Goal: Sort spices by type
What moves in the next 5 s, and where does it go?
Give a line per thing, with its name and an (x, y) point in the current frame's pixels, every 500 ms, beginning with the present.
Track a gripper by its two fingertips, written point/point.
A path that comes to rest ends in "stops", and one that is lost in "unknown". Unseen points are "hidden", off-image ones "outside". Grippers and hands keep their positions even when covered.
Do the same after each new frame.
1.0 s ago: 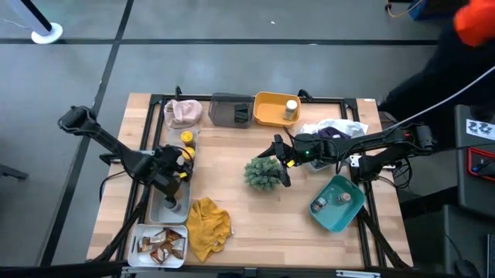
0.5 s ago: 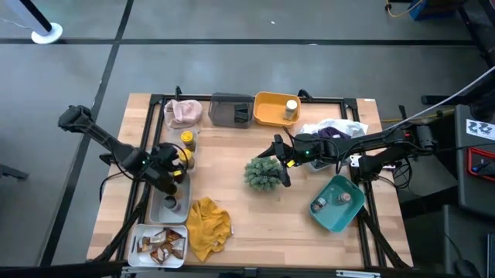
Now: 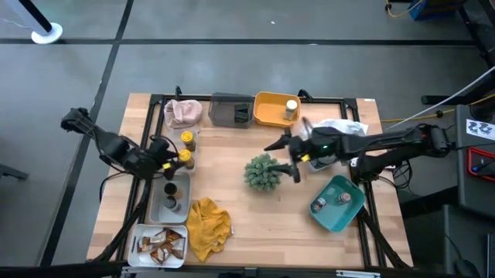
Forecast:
robot's left gripper: (181, 156)/(187, 163) (179, 150)/(183, 158) (190, 142)/(193, 155) (189, 136)/(191, 150) (187, 142)/(187, 154) (194, 146)/(195, 159) stops
robot's right gripper: (265, 168)/(263, 151) (301, 156)/(297, 137) (314, 159)/(309, 140) (326, 161)/(321, 143) (314, 165)/(311, 150) (317, 167)/(313, 153) (313, 170)/(309, 156) stops

